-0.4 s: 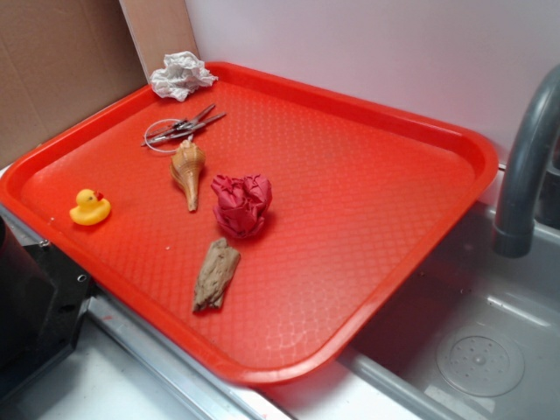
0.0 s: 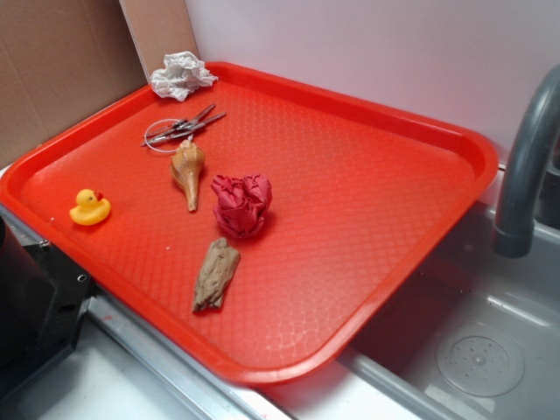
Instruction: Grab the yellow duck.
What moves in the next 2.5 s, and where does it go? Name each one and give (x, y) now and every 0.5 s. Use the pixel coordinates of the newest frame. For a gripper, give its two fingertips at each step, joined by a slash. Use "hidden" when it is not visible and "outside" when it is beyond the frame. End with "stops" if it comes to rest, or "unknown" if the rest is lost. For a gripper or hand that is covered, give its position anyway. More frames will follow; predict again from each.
yellow rubber duck: (90, 207) (90, 207) (90, 207) (90, 205) (61, 179) (87, 61)
black robot gripper: outside outside (87, 193)/(18, 136) (113, 222)/(65, 174) (94, 202)/(58, 168) (132, 80)/(81, 48)

